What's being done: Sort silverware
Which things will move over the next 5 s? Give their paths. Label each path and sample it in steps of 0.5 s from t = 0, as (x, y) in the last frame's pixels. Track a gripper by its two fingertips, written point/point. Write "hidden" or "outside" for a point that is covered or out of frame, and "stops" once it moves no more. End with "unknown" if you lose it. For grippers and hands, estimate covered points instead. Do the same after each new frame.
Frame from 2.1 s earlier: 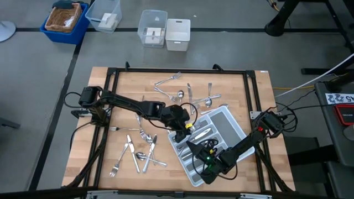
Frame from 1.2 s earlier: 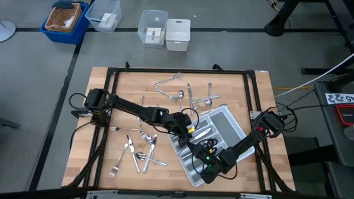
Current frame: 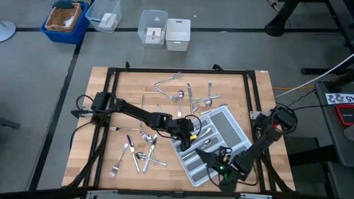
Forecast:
robot's left gripper: (193, 141)/(193, 141) (194, 140)/(194, 140) (196, 137)/(197, 140) (194, 126)/(196, 129) (181, 105)/(183, 108) (178, 94)/(180, 96) (178, 93)/(180, 95) (178, 93)/(180, 95) (178, 93)/(180, 95) (177, 93)/(179, 96) (170, 97)/(172, 100)
robot's right gripper: (196, 148)/(197, 148) (208, 138)/(208, 137) (222, 120)/(223, 119) (224, 106)/(225, 104) (222, 97)/(224, 96) (216, 92)/(219, 90) (207, 96)/(210, 95) (207, 97)/(210, 96) (209, 97)/(210, 97) (209, 96)/(209, 96) (206, 94)/(206, 94)

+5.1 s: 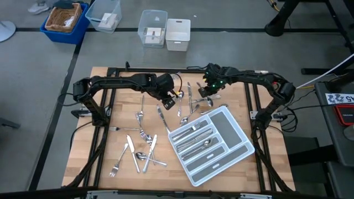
silver spoon: (205, 95) (198, 105) (191, 117) (205, 138) (201, 145) (199, 149) stops
silver fork: (141, 127) (141, 127) (141, 127) (141, 127) (141, 127) (141, 127) (141, 127) (141, 127) (141, 127) (137, 128) (133, 130)
robot's left gripper: (168, 98)/(170, 100) (160, 99)/(162, 102) (154, 100)/(155, 104) (156, 101)/(158, 104) (161, 99)/(163, 102) (162, 102)/(163, 105) (152, 103)/(155, 106) (146, 105)/(149, 107) (141, 107)/(144, 109) (138, 112)/(141, 114) (139, 115)/(141, 115)
robot's right gripper: (205, 95)/(205, 95) (199, 106)/(199, 106) (201, 133)/(201, 133) (207, 145)/(206, 145) (205, 144)/(205, 143) (206, 145)/(204, 143) (208, 143)/(207, 141) (206, 122)/(206, 121) (212, 114)/(212, 114) (218, 112)/(217, 112) (221, 107)/(221, 106)

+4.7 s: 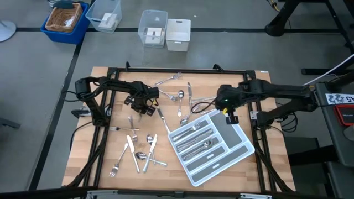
slim silver fork: (143, 111) (144, 110) (154, 104) (172, 103) (178, 109) (180, 116) (183, 123) (186, 129) (185, 132) stops
robot's left gripper: (138, 114)/(141, 116) (140, 114)/(140, 115) (152, 108)/(152, 108) (175, 108)/(175, 108) (178, 112)/(178, 112) (181, 121)/(181, 121) (184, 120)/(184, 120) (187, 126)/(187, 126) (186, 131)/(186, 130) (192, 127)/(190, 127) (187, 105)/(186, 109)
robot's right gripper: (219, 109)/(219, 108) (222, 106)/(222, 106) (225, 104)/(225, 104) (226, 100)/(226, 99) (215, 102)/(215, 102) (208, 106)/(208, 105) (203, 108)/(203, 107) (198, 111)/(198, 111) (194, 111)/(194, 110) (194, 113)/(194, 113) (197, 111)/(197, 111)

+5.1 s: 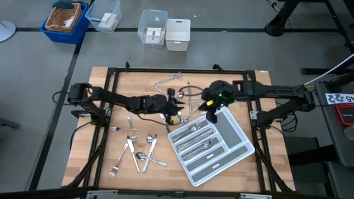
robot's left gripper: (184, 104)/(184, 107) (172, 110)/(175, 111) (169, 124)/(171, 123) (169, 123)/(172, 121) (160, 124)/(163, 124) (164, 123)/(166, 122) (163, 121)/(166, 120) (162, 122)/(165, 122) (160, 121)/(160, 121) (161, 118)/(161, 118) (161, 118)/(162, 118)
robot's right gripper: (199, 109)/(199, 109) (210, 88)/(210, 87) (214, 80)/(214, 80) (214, 81)/(214, 80) (217, 83)/(217, 83) stops

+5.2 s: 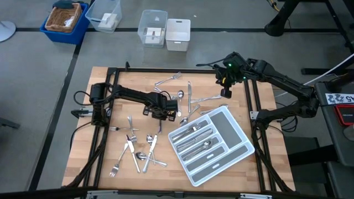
silver table knife: (160, 118) (160, 118) (159, 118) (158, 118) (160, 118) (163, 118) (168, 118) (168, 121) (168, 121) (167, 119) (167, 117)
robot's left gripper: (160, 117)/(162, 118) (159, 116)/(163, 116) (156, 118)/(159, 118) (158, 118)/(159, 118) (160, 117)/(161, 118) (163, 117)/(164, 117) (168, 117)/(169, 117) (168, 119)/(169, 119) (168, 120)/(169, 120) (168, 116)/(169, 117) (169, 114)/(170, 115)

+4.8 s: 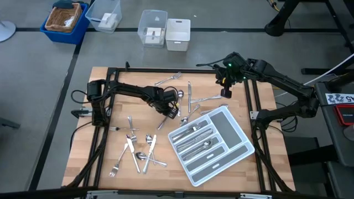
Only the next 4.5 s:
silver table knife: (166, 117) (167, 117) (165, 117) (158, 115) (157, 114) (157, 115) (161, 117) (165, 119) (172, 119) (183, 130)
robot's left gripper: (167, 113)/(168, 114) (168, 114)/(171, 116) (164, 115)/(168, 119) (155, 115)/(156, 117) (156, 115)/(156, 116) (157, 117)/(158, 117) (161, 116)/(161, 117) (163, 121)/(164, 121) (172, 120)/(172, 120) (192, 128)/(192, 128)

